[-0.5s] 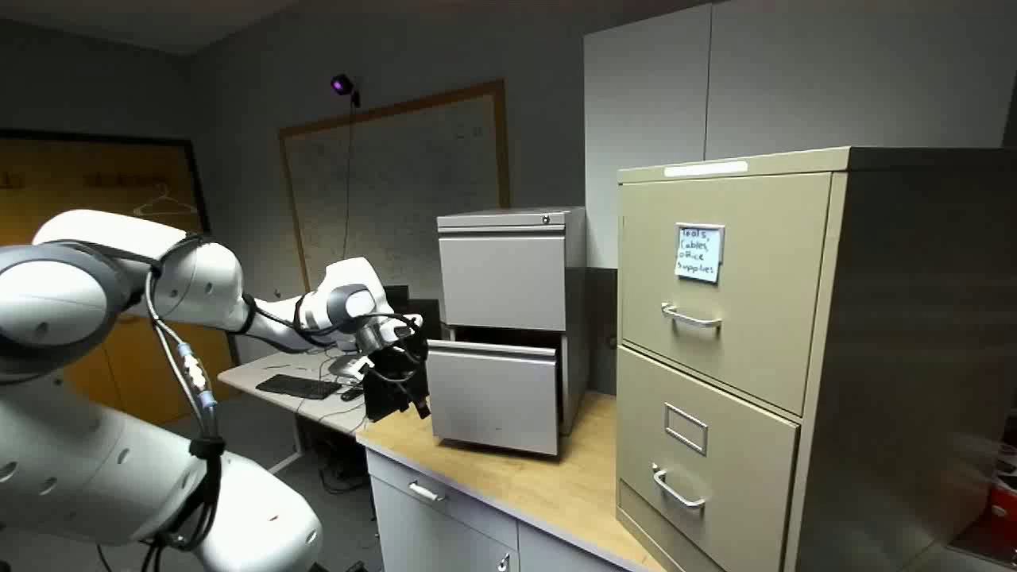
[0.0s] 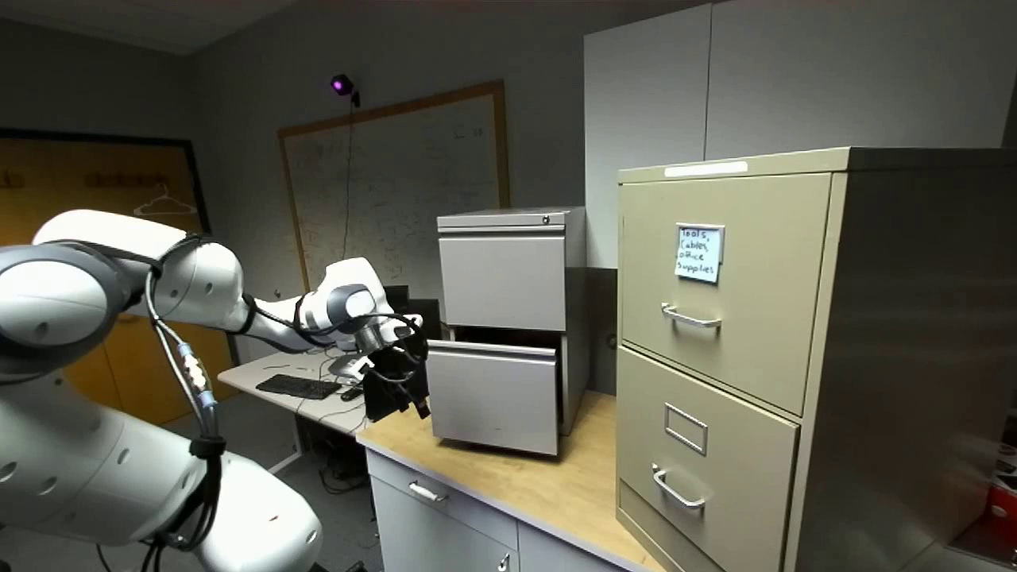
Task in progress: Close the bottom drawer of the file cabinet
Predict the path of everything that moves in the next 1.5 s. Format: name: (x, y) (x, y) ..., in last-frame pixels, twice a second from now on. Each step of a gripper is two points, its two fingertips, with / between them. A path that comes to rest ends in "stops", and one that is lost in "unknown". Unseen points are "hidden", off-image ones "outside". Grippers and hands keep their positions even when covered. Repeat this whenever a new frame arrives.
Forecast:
gripper: (426, 415)/(407, 409) (439, 410)/(420, 403) (490, 389)/(476, 380) (518, 370)/(515, 368)

